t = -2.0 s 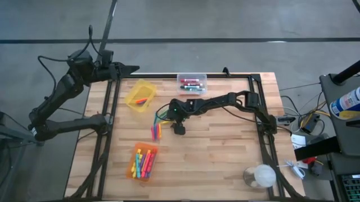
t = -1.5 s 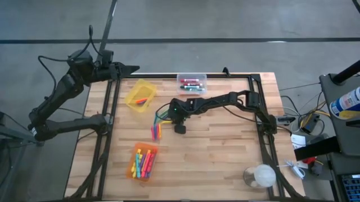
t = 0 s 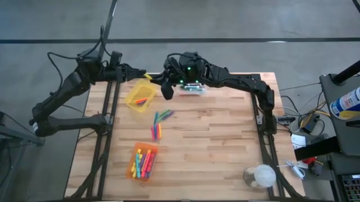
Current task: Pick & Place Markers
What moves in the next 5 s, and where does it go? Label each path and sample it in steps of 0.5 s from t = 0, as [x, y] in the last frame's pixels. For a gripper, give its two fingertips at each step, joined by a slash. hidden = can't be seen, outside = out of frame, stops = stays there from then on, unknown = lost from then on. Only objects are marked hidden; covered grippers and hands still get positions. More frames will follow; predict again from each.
yellow marker: [150, 78] [144, 82] [138, 86] [134, 90] [139, 94] [143, 98] [146, 102] stops
robot's left gripper: [145, 72]/[145, 72] [147, 72]/[147, 72] [147, 70]/[147, 71] [141, 84]/[142, 85] [141, 92]/[142, 93] [141, 95]/[142, 95] [138, 94]/[142, 96] [139, 85]/[143, 87] [136, 74]/[139, 74] stops
robot's right gripper: [151, 80]/[152, 80] [150, 77]/[151, 77] [153, 86]/[155, 81] [156, 96]/[158, 90] [155, 100]/[157, 94] [155, 101]/[157, 95] [157, 103]/[158, 97] [167, 111]/[167, 105] [168, 118]/[167, 112] [171, 117]/[170, 111] [173, 118]/[172, 113]

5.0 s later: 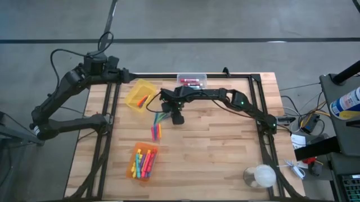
purple marker: [168, 116] [171, 117] [160, 108] [151, 85] [145, 75] [144, 75] [142, 77] [140, 82] [142, 89] [144, 97] [144, 101]
robot's left gripper: [135, 75]/[138, 75] [136, 75]/[139, 75] [137, 64]/[139, 66] [139, 65]/[140, 67] [140, 67]/[141, 68] [144, 70]/[144, 70] [143, 68]/[143, 68] [139, 81]/[140, 82] [139, 91]/[140, 92] [138, 94]/[141, 96] [143, 95]/[146, 96]
robot's right gripper: [173, 118]/[172, 113] [174, 117]/[174, 116] [165, 110]/[165, 109] [154, 90]/[154, 89] [147, 79]/[148, 78] [147, 78]/[148, 77] [148, 82]/[149, 79] [148, 96]/[150, 91] [148, 96]/[149, 93] [149, 99]/[150, 95] [152, 97]/[152, 94]

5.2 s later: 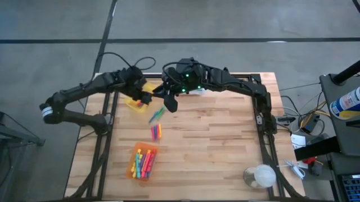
blue marker: [154, 117] [154, 117] [154, 117] [153, 117] [152, 115] [149, 110] [141, 95] [141, 97] [139, 94] stops
robot's left gripper: [148, 98]/[151, 100] [153, 109]/[156, 111] [151, 113]/[154, 116] [152, 115]/[155, 117] [153, 116]/[154, 116] [151, 110]/[152, 111] [140, 94]/[141, 94] [141, 96]/[142, 97] [141, 96]/[144, 98] [157, 96]/[160, 97] [162, 102]/[165, 103]
robot's right gripper: [152, 96]/[153, 93] [153, 98]/[153, 95] [152, 100]/[153, 98] [152, 100]/[152, 98] [152, 100]/[152, 97] [152, 98]/[152, 96] [152, 97]/[152, 95] [152, 97]/[152, 95] [152, 97]/[152, 95] [155, 93]/[155, 91] [157, 90]/[157, 87]

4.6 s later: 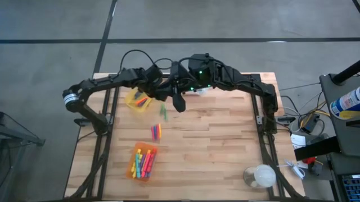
green marker: [162, 109] [162, 108] [162, 108] [162, 107] [159, 103] [148, 94] [142, 94] [141, 99] stops
robot's left gripper: [160, 97]/[163, 98] [161, 102]/[164, 104] [160, 106]/[163, 108] [161, 107]/[161, 108] [164, 103]/[165, 104] [151, 92]/[151, 92] [141, 93]/[142, 93] [140, 96]/[143, 98] [155, 97]/[159, 98] [165, 103]/[169, 104] [164, 110]/[168, 110]
robot's right gripper: [156, 92]/[156, 90] [157, 90]/[157, 87] [157, 90]/[157, 88] [157, 90]/[157, 88] [157, 90]/[157, 87] [157, 90]/[157, 87] [156, 90]/[156, 87] [156, 90]/[156, 87] [157, 90]/[157, 87] [158, 91]/[158, 88] [173, 92]/[173, 90]

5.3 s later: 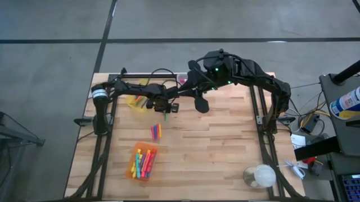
green marker: [165, 115] [165, 113] [160, 105] [142, 97] [137, 99] stops
robot's left gripper: [164, 112]/[167, 112] [165, 112]/[166, 112] [161, 102]/[162, 102] [142, 93]/[143, 93] [137, 94]/[140, 95] [145, 101]/[149, 101] [154, 115]/[158, 116] [149, 128]/[153, 128] [149, 131]/[154, 131] [148, 131]/[152, 130] [151, 130]/[152, 130]

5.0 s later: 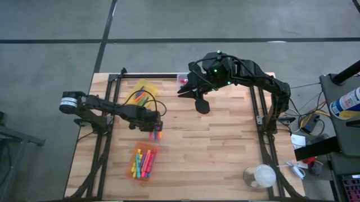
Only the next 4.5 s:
pink marker: [151, 134] [152, 122] [134, 101] [137, 100] [140, 101] hidden hidden [141, 101] stops
robot's left gripper: [151, 130]/[152, 130] [155, 121]/[156, 121] [135, 98]/[136, 99] [138, 95]/[139, 95] [142, 94]/[145, 94] [150, 109]/[153, 110] [152, 122]/[155, 123] [152, 129]/[156, 130] stops
robot's right gripper: [178, 97]/[178, 94] [178, 97]/[178, 95] [171, 89]/[171, 86] [166, 88]/[166, 85] [167, 88]/[167, 85] [167, 90]/[167, 87] [167, 95]/[167, 92] [170, 103]/[170, 101] [173, 108]/[173, 106] [172, 107]/[172, 105]

